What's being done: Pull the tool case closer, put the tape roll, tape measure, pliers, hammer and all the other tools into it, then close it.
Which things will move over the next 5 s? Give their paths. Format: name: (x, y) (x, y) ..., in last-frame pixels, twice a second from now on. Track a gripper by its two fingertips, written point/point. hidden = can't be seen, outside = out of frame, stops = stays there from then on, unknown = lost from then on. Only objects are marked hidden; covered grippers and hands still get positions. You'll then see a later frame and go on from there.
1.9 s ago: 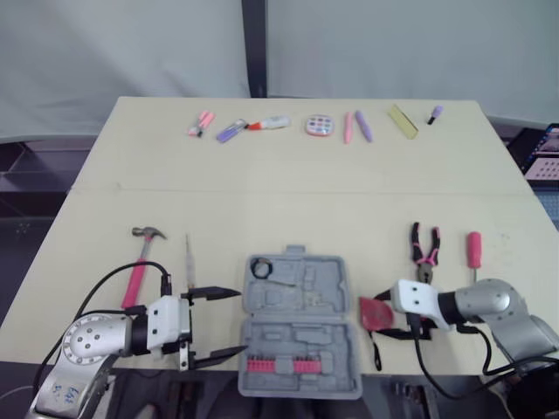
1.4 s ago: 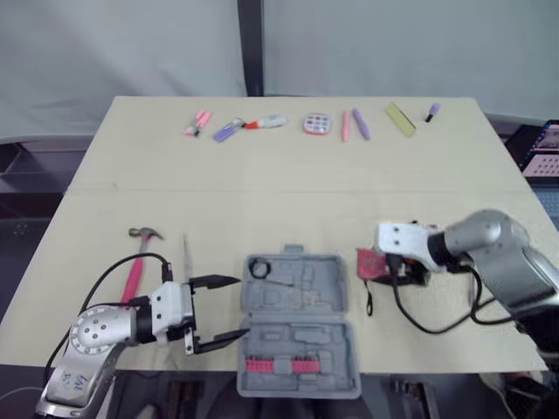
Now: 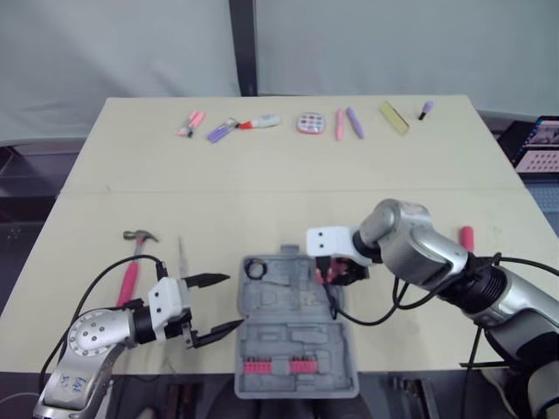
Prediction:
left gripper: (231, 277)/(244, 320) (230, 278)/(243, 322) (230, 279)/(243, 323) (230, 278)/(243, 322) (230, 277)/(243, 321) (230, 277)/(243, 320) (227, 277)/(240, 320) (225, 276)/(238, 320) (223, 276)/(236, 319) (221, 272)/(237, 313) (207, 288)/(230, 325)
right gripper: (327, 258)/(327, 284) (323, 258)/(324, 285) (320, 258)/(321, 286) (321, 254)/(320, 281) (322, 250)/(319, 275) (323, 249)/(319, 272) (324, 256)/(321, 273) (324, 260)/(321, 274) (323, 262)/(320, 275) (330, 248)/(324, 260) (352, 276)/(341, 288)

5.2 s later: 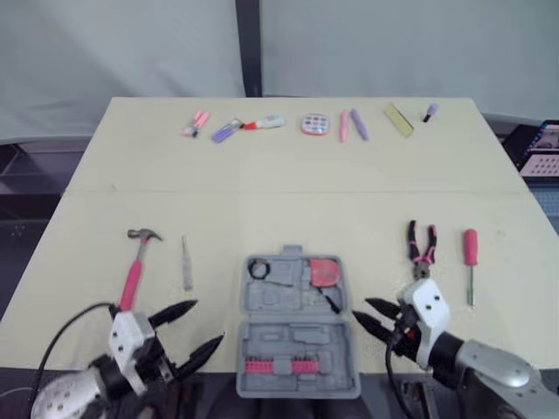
pink and black pliers: (422, 253) (425, 256) (422, 254) (420, 254) (419, 253) (418, 252) (415, 250) (383, 256) (331, 268) (289, 279) (285, 288)
left gripper: (198, 300)/(224, 335) (181, 320)/(210, 351) (218, 288)/(235, 333) (231, 278)/(245, 326) (238, 272)/(251, 320) (245, 267)/(257, 315) (243, 270)/(255, 318) (232, 275)/(244, 322) (216, 282)/(226, 327) (202, 287)/(212, 330) (199, 284)/(210, 328)
right gripper: (364, 299)/(351, 311) (384, 315)/(355, 338) (397, 312)/(365, 329) (410, 298)/(376, 309) (421, 282)/(387, 287) (433, 265)/(398, 264) (424, 265)/(404, 266) (395, 268)/(384, 270) (352, 272)/(346, 277) (316, 277)/(316, 284) (313, 284)/(313, 292)

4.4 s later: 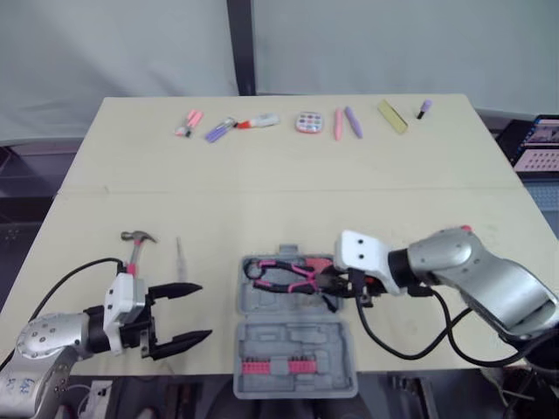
pink and black pliers: (290, 277) (286, 286) (281, 295) (279, 296) stops
right gripper: (317, 275)/(316, 282) (314, 283)/(313, 291) (310, 291)/(310, 299) (308, 291)/(308, 300) (306, 291)/(306, 300) (298, 283)/(296, 316) (283, 291)/(282, 301) (282, 293)/(281, 302) stops

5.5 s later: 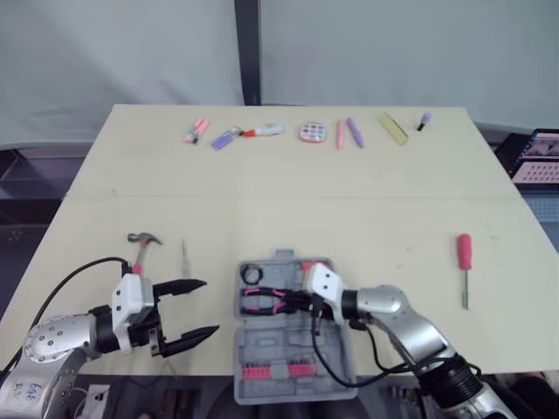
left gripper: (208, 283)/(220, 326) (210, 281)/(222, 325) (210, 281)/(222, 325) (211, 280)/(222, 325) (211, 281)/(222, 325) (211, 281)/(222, 325) (211, 281)/(222, 325) (211, 282)/(223, 325) (213, 284)/(225, 328) (210, 293)/(223, 337) (205, 300)/(217, 338)
right gripper: (283, 296)/(282, 302) (281, 296)/(280, 301) (278, 295)/(277, 300) (277, 299)/(276, 304) (278, 300)/(277, 305) (277, 301)/(276, 306) (277, 304)/(276, 309) (278, 305)/(277, 310) (302, 292)/(302, 296) (354, 289)/(346, 303) (384, 308)/(366, 334)

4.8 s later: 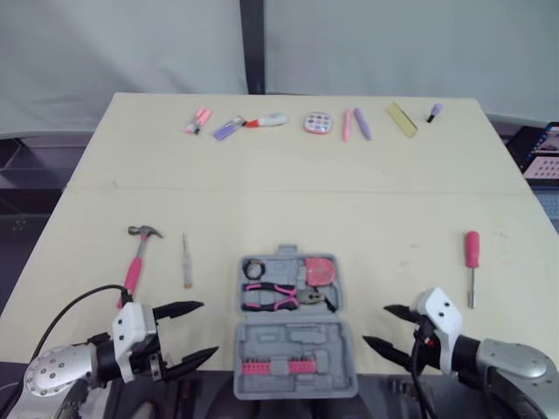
pink tape measure: (320, 271) (322, 272) (322, 272) (320, 271) (322, 272) (326, 273) (327, 268) (326, 257) (328, 251) stops
pink and black pliers: (280, 297) (283, 297) (283, 297) (280, 297) (284, 298) (286, 298) (287, 291) (288, 280) (290, 272) (290, 268) (291, 267)
grey tool case: (292, 324) (294, 325) (294, 325) (293, 324) (296, 325) (298, 326) (297, 319) (298, 305) (299, 297) (300, 292) (300, 291)
black tape roll: (253, 269) (256, 268) (256, 268) (254, 269) (257, 270) (259, 269) (260, 263) (261, 253) (264, 246) (265, 241) (266, 241)
left gripper: (204, 304)/(219, 347) (205, 295)/(215, 324) (218, 314)/(218, 317) (234, 322)/(234, 325) (244, 319)/(243, 323) (252, 316)/(251, 319) (252, 308)/(252, 311) (255, 297)/(254, 299) (256, 288)/(255, 291) (257, 283)/(256, 285) (258, 282)/(257, 285)
right gripper: (383, 307)/(362, 336) (386, 309)/(371, 331) (367, 320)/(366, 323) (355, 322)/(355, 325) (345, 316)/(345, 319) (341, 316)/(341, 319) (341, 311)/(341, 313) (341, 297)/(341, 299) (340, 291)/(340, 294) (340, 287)/(340, 290) (341, 286)/(341, 288)

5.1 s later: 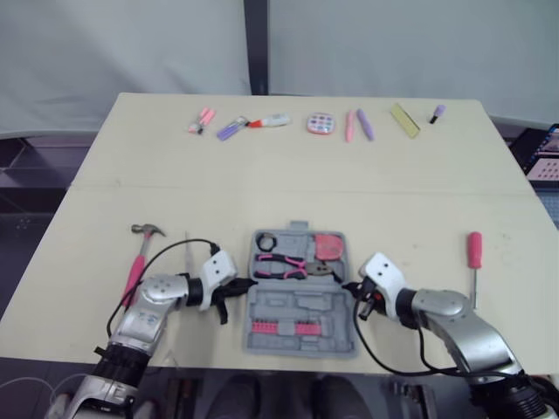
left gripper: (259, 282)/(258, 285) (258, 275)/(257, 278) (245, 273)/(244, 276) (233, 271)/(232, 274) (208, 284)/(215, 296) (176, 308)/(196, 335) (161, 313)/(188, 342) (155, 284)/(191, 295) (145, 251)/(188, 254) (154, 256)/(199, 257) (168, 254)/(212, 254)
right gripper: (341, 285)/(341, 288) (340, 279)/(340, 282) (350, 283)/(350, 285) (360, 286)/(360, 289) (373, 297)/(369, 309) (389, 314)/(376, 342) (392, 314)/(376, 350) (382, 286)/(364, 329) (382, 282)/(364, 325) (384, 278)/(365, 319) (384, 277)/(364, 318)

